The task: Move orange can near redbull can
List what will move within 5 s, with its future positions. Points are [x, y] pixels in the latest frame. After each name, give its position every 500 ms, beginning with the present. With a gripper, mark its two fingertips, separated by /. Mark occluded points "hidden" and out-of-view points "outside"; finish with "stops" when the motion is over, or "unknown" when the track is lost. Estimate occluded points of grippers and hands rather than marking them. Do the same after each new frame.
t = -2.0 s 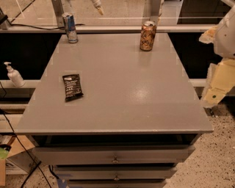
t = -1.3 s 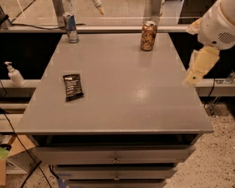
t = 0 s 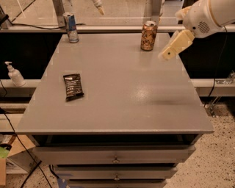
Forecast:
orange can: [148, 36] [148, 36] [148, 36] [148, 36] [148, 36] [148, 36] [148, 36] [147, 35] [146, 35] [140, 31] [137, 30]
robot gripper: [161, 58]/[163, 53] [158, 52]/[161, 46] [155, 47]/[158, 40] [148, 42]/[153, 35] [142, 39]/[147, 32] [138, 38]/[144, 30] [136, 37]/[144, 29] [135, 34]/[143, 26] [134, 32]/[143, 24] [128, 27]/[136, 20] [126, 27]/[134, 19]

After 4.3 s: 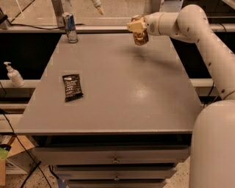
orange can: [140, 30] [138, 31] [135, 30] [123, 26] [110, 25] [98, 26] [91, 27] [87, 27] [88, 28] [89, 29] [90, 30]
robot gripper: [128, 27]/[136, 19] [127, 27]/[135, 20] [124, 26]/[132, 19] [111, 22]/[120, 14] [98, 23]/[107, 14] [86, 26]/[94, 15] [77, 28]/[86, 15] [74, 28]/[83, 16] [74, 28]/[83, 17] [75, 28]/[85, 18] [76, 28]/[87, 20]

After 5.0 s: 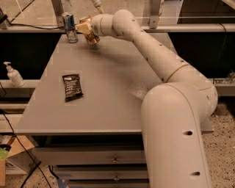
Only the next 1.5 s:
robot gripper: [76, 28]/[87, 20] [79, 26]/[90, 20] [78, 26]/[93, 19] [77, 25]/[96, 18]

